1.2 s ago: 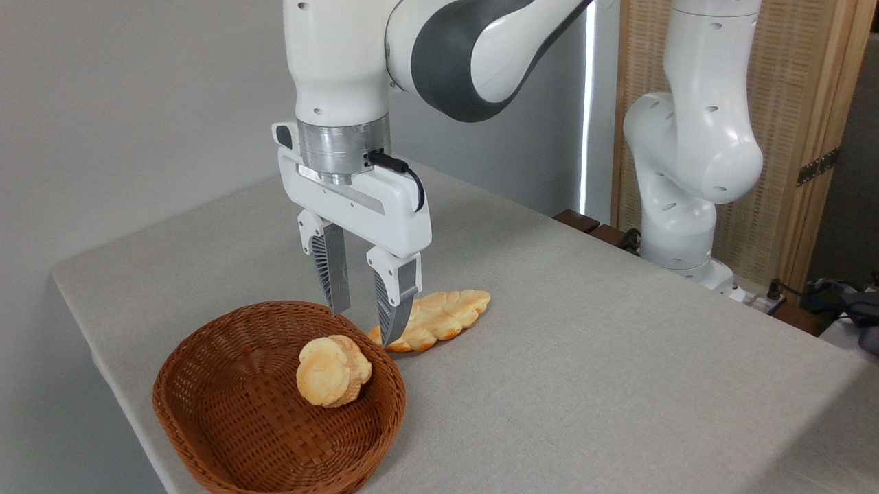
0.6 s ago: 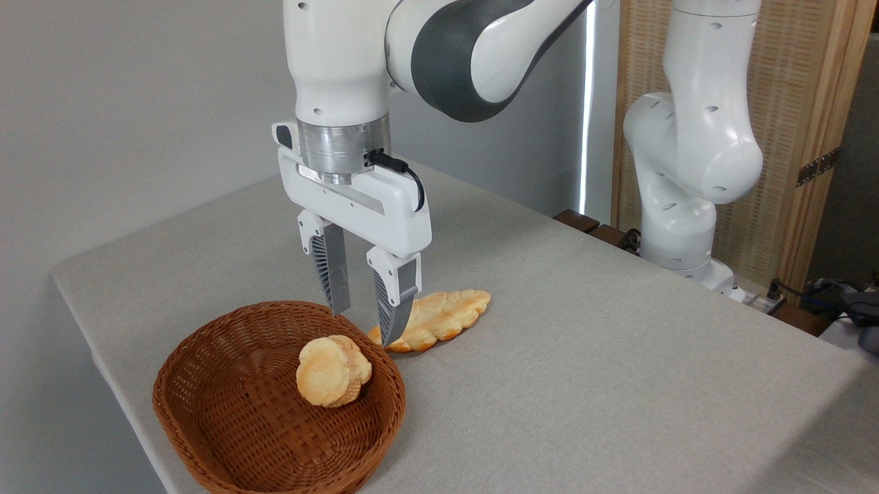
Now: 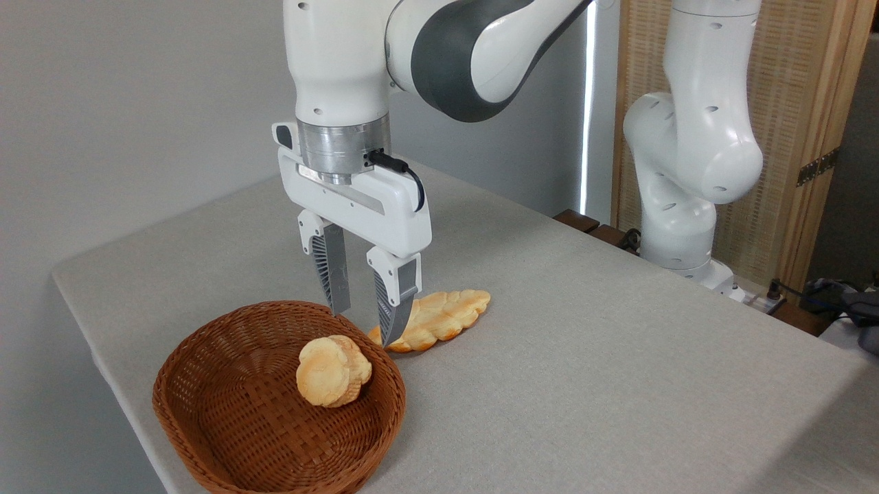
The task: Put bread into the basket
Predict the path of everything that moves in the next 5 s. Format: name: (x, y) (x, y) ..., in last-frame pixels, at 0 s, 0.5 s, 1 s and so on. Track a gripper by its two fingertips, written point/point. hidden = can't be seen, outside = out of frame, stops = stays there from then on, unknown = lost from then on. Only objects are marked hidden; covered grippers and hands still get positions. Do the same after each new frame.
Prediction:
long braided bread: (430, 320) (430, 320) (430, 320) (430, 320) (430, 320) (429, 319) (427, 318) (428, 319) (430, 321) (438, 313) (399, 264)
robot gripper: (339, 313)/(387, 344) (339, 313)/(387, 344) (349, 306)/(398, 338) (389, 302)/(434, 333) (410, 305)/(447, 337) (410, 310)/(443, 342) (412, 314)/(444, 346) (415, 318)/(440, 344) (421, 325)/(436, 339) (427, 312)/(441, 324) (389, 259)/(403, 272)

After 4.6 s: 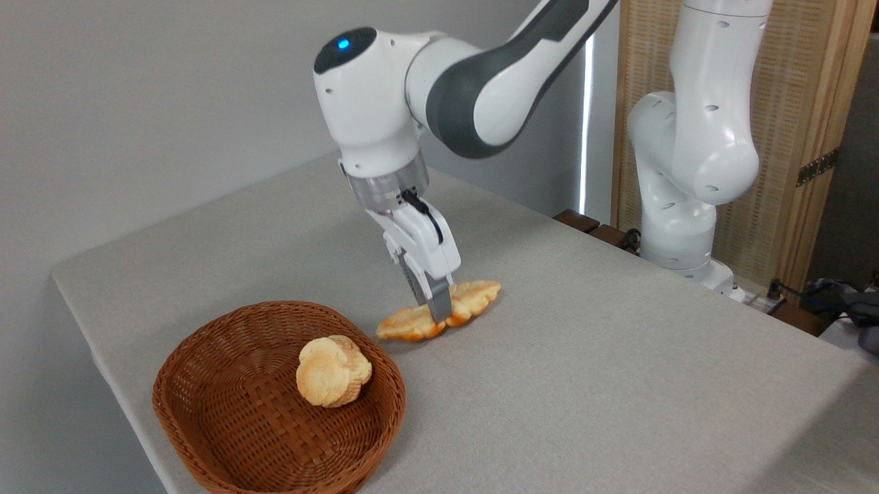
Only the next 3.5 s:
long braided bread: (439, 312) (389, 252) (297, 290) (261, 343) (260, 369) stops
robot gripper: (429, 309)/(442, 321) (379, 247)/(393, 259) (292, 282)/(305, 296) (244, 296)/(269, 327) (248, 305)/(285, 343) (287, 294)/(334, 328) (320, 278)/(373, 311) (323, 279)/(375, 312)

